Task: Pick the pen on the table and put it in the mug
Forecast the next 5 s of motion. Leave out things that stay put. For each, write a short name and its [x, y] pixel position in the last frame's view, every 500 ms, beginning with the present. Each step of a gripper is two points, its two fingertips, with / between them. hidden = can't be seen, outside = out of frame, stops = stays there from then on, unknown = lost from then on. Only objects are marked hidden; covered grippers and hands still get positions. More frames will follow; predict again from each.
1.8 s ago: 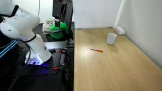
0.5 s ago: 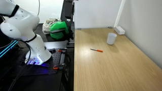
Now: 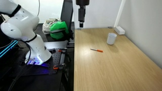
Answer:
gripper: [82, 27]/[83, 22] [88, 29]/[89, 23] [91, 36]/[92, 30] [91, 37]/[93, 31] [93, 39]/[95, 33] [95, 42]/[96, 36] [97, 45]/[98, 40] [98, 48]/[100, 43] [99, 51]/[100, 45] [100, 52]/[100, 47] [101, 53]/[101, 48]

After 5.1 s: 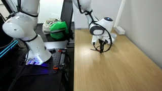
grey pen with orange cap: [97, 50] [97, 51] [97, 49] [97, 46] [100, 43] [102, 39] [105, 37] [109, 35] [111, 33] [111, 31] [112, 30]
gripper: [101, 53]/[101, 48] [101, 52]/[101, 50] [101, 51]/[101, 50] [102, 47]/[102, 47] [105, 43]/[104, 42] [108, 38]/[107, 37] [109, 36]/[109, 36] [113, 33]/[113, 32] [115, 30]/[115, 29] [115, 27]/[115, 27] [115, 28]/[115, 27]

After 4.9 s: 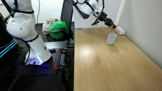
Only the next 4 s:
grey pen with orange cap: [112, 30] [114, 29] [115, 27] [115, 27] [116, 29] [113, 37] [111, 38] stops
gripper: [115, 28]/[115, 27] [118, 27]/[118, 26] [117, 24]/[117, 23] [117, 24]/[117, 23] [118, 26]/[118, 25] [117, 26]/[117, 24] [116, 24]/[116, 21] [117, 19]/[117, 16] [116, 17]/[117, 13]

